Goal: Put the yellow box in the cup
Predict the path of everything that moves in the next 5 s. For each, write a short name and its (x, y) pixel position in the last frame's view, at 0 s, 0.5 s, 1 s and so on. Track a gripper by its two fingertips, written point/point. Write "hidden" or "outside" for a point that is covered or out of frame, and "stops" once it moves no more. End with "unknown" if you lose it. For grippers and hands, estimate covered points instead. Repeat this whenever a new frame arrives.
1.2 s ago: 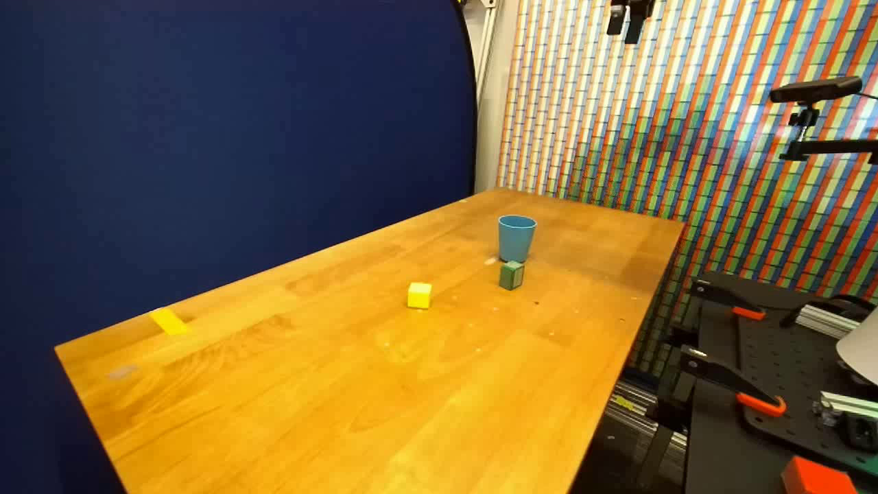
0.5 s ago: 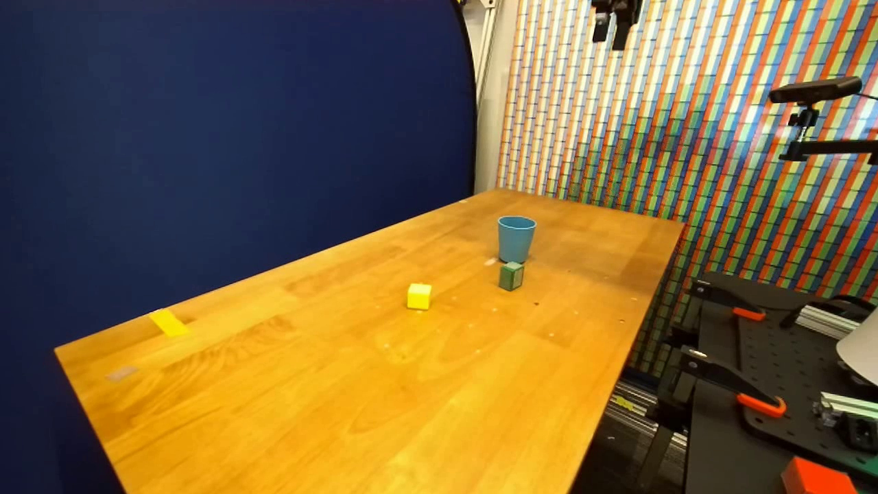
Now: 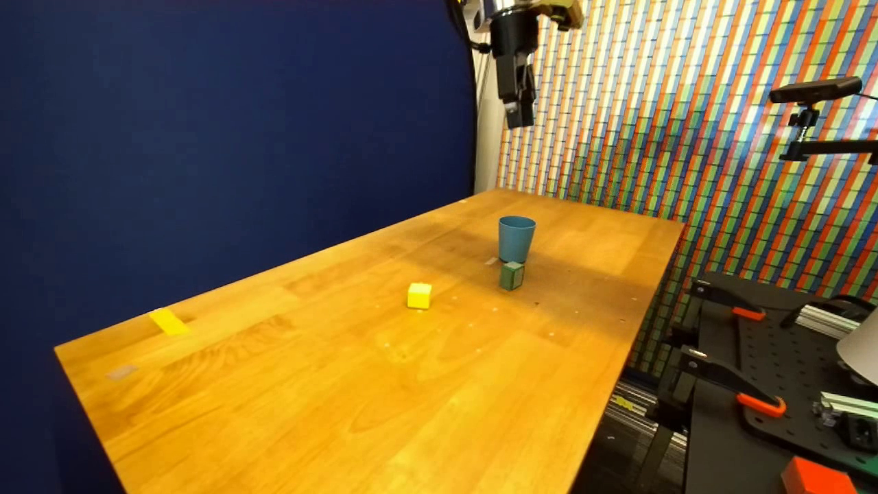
yellow cube box: (420, 295) (420, 295) (421, 294) (425, 298) (425, 298) (425, 298) (429, 296) (439, 288) (455, 228) (478, 201) (508, 210)
gripper: (528, 126)/(516, 128) (457, 213)/(453, 226) (410, 289)/(407, 314) (396, 282)/(386, 308) (411, 277)/(394, 303) (421, 282)/(398, 309) (442, 287)/(416, 311) (441, 290)/(429, 300) (448, 236)/(434, 242) (492, 188)/(476, 189) (528, 206)/(511, 206)

